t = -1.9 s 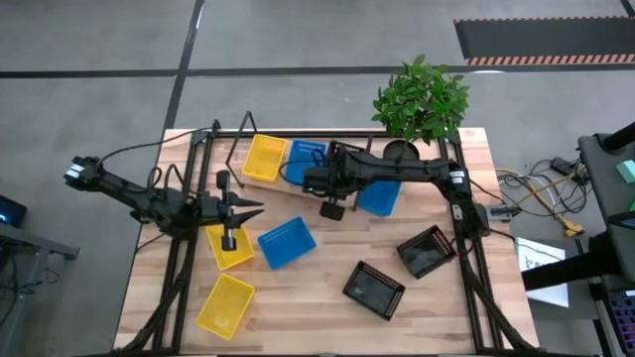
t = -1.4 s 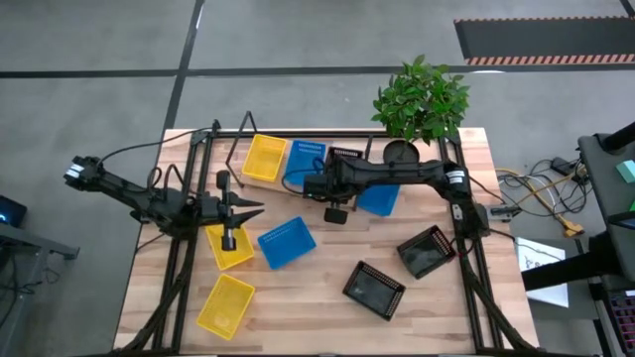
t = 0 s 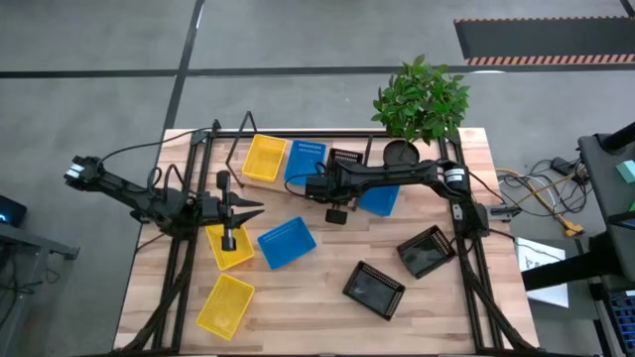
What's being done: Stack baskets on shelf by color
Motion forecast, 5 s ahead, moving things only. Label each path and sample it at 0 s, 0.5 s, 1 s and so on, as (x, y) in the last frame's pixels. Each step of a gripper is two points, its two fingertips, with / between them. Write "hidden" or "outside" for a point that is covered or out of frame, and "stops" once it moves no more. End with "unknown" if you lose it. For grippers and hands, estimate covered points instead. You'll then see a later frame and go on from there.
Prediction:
robot's left gripper: (262, 204)/(263, 208) (263, 204)/(263, 208) (263, 204)/(263, 208) (263, 204)/(263, 208) (264, 205)/(265, 209) (280, 209)/(280, 213) (299, 186)/(299, 186) (303, 174)/(303, 174) (296, 175)/(296, 175) (298, 175)/(298, 175) (306, 193)/(306, 193)
robot's right gripper: (337, 193)/(337, 192) (337, 195)/(338, 191) (340, 193)/(341, 189) (340, 191)/(341, 187) (338, 196)/(339, 192) (341, 236)/(341, 236) (354, 260)/(354, 260) stops

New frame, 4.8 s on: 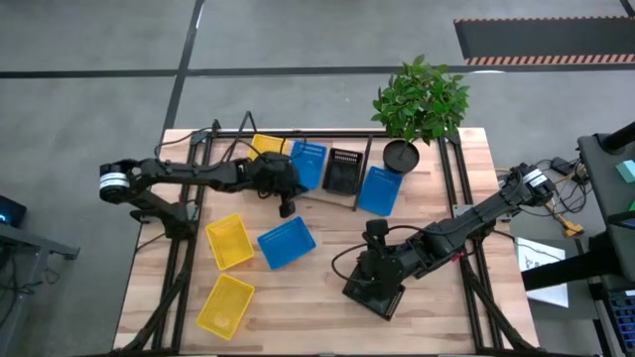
blue plastic basket: (287, 243) (287, 243) (287, 243) (287, 243) (287, 243) (287, 243) (287, 243) (287, 243) (285, 242) (282, 239) (290, 221)
robot's left gripper: (307, 189)/(307, 189) (307, 188)/(307, 188) (312, 190)/(312, 190) (314, 187)/(314, 187) (315, 199)/(315, 199) (304, 243)/(304, 243) (279, 263)/(277, 270) (275, 262)/(269, 274) (277, 261)/(271, 272) (280, 266)/(280, 267) (296, 252)/(296, 252)

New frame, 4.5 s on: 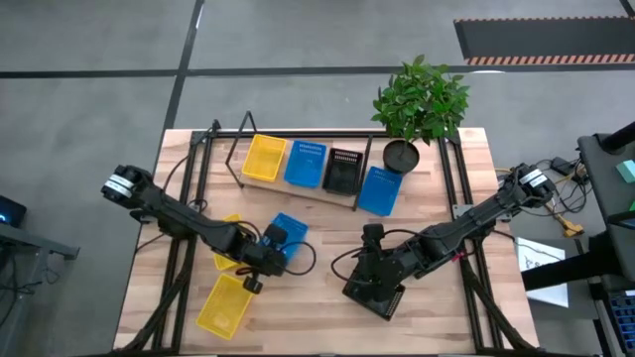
blue plastic basket: (282, 239) (290, 219) (295, 174) (298, 163) (300, 158) (301, 156) (302, 158) (304, 161) (305, 165) stops
robot's left gripper: (281, 267)/(281, 267) (296, 249)/(296, 249) (306, 200)/(306, 200) (311, 179)/(311, 179) (311, 176)/(311, 176) (310, 178)/(310, 178) (310, 178)/(310, 178) (310, 177)/(310, 180) (309, 186)/(309, 191) (301, 214)/(300, 219) (291, 248)/(291, 252)
robot's right gripper: (353, 270)/(352, 259) (359, 267)/(357, 256) (371, 265)/(370, 256) (377, 260)/(377, 251) (377, 260)/(377, 251) (376, 260)/(376, 251) (376, 260)/(376, 251) (376, 261)/(375, 251) (375, 261)/(374, 252) (373, 262)/(372, 254) (368, 263)/(367, 257)

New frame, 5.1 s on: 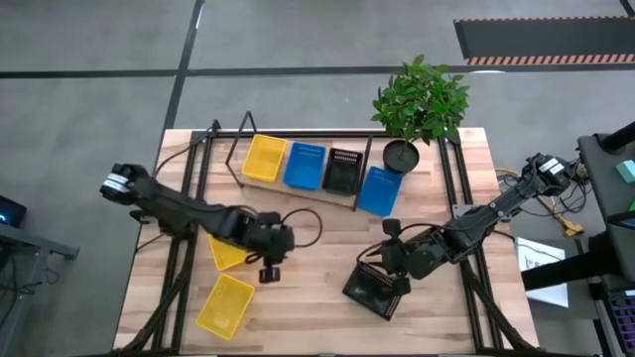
yellow plastic basket: (229, 242) (229, 242) (229, 242) (229, 242) (229, 242) (232, 241) (238, 240) (249, 245) (260, 224) (268, 180) (267, 151)
robot's left gripper: (287, 252)/(287, 257) (250, 261)/(251, 265) (244, 261)/(246, 265) (239, 260)/(241, 264) (236, 256)/(241, 266) (239, 258)/(240, 262) (248, 260)/(248, 260) (254, 267)/(254, 267) (264, 252)/(264, 252) (267, 206)/(267, 206) (266, 175)/(266, 175)
robot's right gripper: (367, 263)/(366, 258) (365, 263)/(365, 259) (365, 263)/(365, 259) (365, 263)/(365, 259) (365, 263)/(365, 259) (365, 263)/(365, 259) (355, 257)/(355, 253) (359, 241)/(358, 237) (366, 238)/(366, 234) stops

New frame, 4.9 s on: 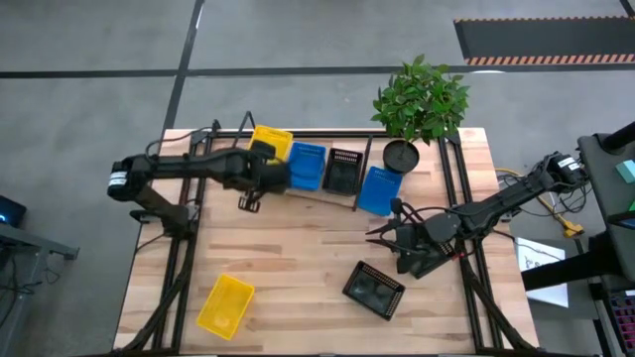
robot's left gripper: (265, 176)/(265, 176) (260, 170)/(260, 170) (261, 168)/(261, 168) (260, 169)/(260, 169) (260, 170)/(260, 170) (260, 170)/(260, 170) (260, 168)/(259, 173) (266, 180)/(265, 185) (299, 225)/(298, 231) (300, 236)/(299, 243) (302, 237)/(301, 243)
robot's right gripper: (366, 239)/(365, 235) (366, 243)/(365, 238) (366, 243)/(365, 238) (366, 243)/(365, 238) (366, 243)/(365, 238) (366, 243)/(365, 238) (366, 243)/(365, 238) (367, 249)/(366, 245) (365, 275)/(365, 271) (400, 267)/(403, 264) (400, 270)/(408, 262)

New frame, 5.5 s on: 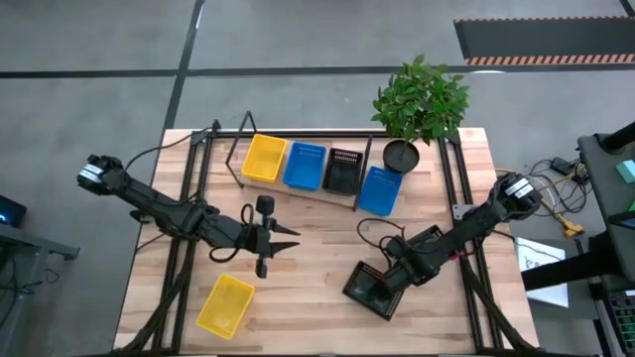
black plastic basket: (426, 252) (418, 249) (386, 249) (352, 250) (335, 228) (332, 186) (338, 156) (342, 162) (345, 168) stops
robot's left gripper: (300, 235)/(299, 242) (298, 234)/(298, 241) (287, 228)/(287, 235) (284, 227)/(283, 234) (272, 238)/(271, 245) (263, 239)/(262, 246) (255, 233)/(254, 241) stops
robot's right gripper: (404, 266)/(408, 262) (404, 265)/(405, 265) (399, 277)/(399, 276) (361, 294)/(361, 294) (320, 250)/(320, 250) (316, 195)/(316, 195) (329, 175)/(329, 175) (334, 181)/(334, 181) (337, 186)/(337, 186) stops

